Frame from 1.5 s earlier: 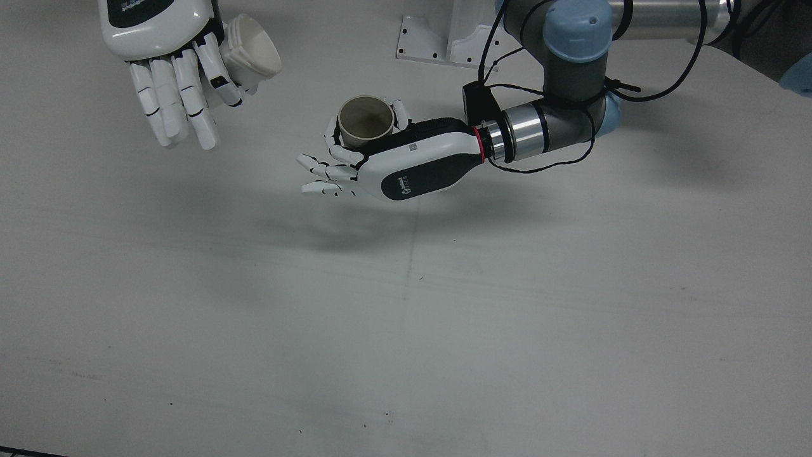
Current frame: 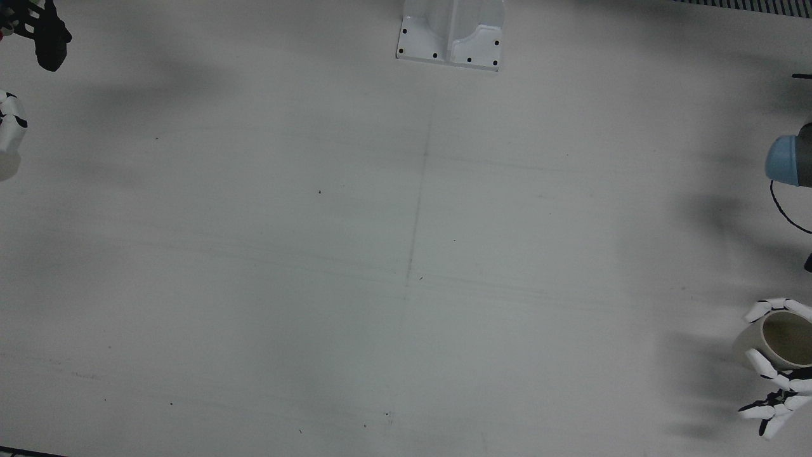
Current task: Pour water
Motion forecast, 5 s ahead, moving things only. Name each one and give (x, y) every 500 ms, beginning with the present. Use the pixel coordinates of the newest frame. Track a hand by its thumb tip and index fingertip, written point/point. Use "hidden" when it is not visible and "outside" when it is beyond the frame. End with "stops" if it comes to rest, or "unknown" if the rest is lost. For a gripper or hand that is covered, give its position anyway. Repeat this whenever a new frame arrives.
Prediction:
white paper cup: (3, 160) (3, 168) (3, 176) (3, 181) (4, 182) (5, 182) (5, 183) (5, 183) (8, 192) (13, 208) (18, 223)
beige cup: (777, 341) (784, 342) (792, 343) stops
left robot hand: (6, 149)/(0, 157) (5, 158)/(0, 168) (3, 168)/(0, 179) (3, 173)/(0, 186) (4, 175)/(0, 188) (5, 175)/(0, 189) (5, 175)/(0, 189) (5, 175)/(0, 189) (12, 187)/(0, 203) (24, 207)/(1, 224) (36, 227)/(1, 246)
right robot hand: (747, 319)/(749, 352) (763, 322)/(768, 355) (779, 326)/(786, 358) (792, 328)/(799, 359) (799, 326)/(804, 359) (801, 306)/(804, 356) (803, 290)/(805, 359) (807, 288)/(809, 382) outside outside outside

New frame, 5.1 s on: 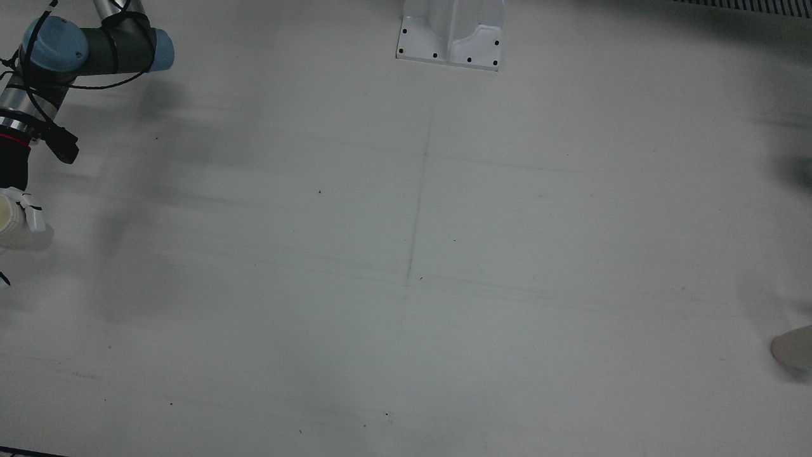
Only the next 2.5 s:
white paper cup: (19, 226) (28, 231) (38, 235) (47, 240) stops
left robot hand: (38, 230)/(1, 250) (50, 228)/(8, 251) (62, 226)/(16, 253) (74, 225)/(23, 254) (76, 215)/(22, 264) (78, 205)/(22, 274)

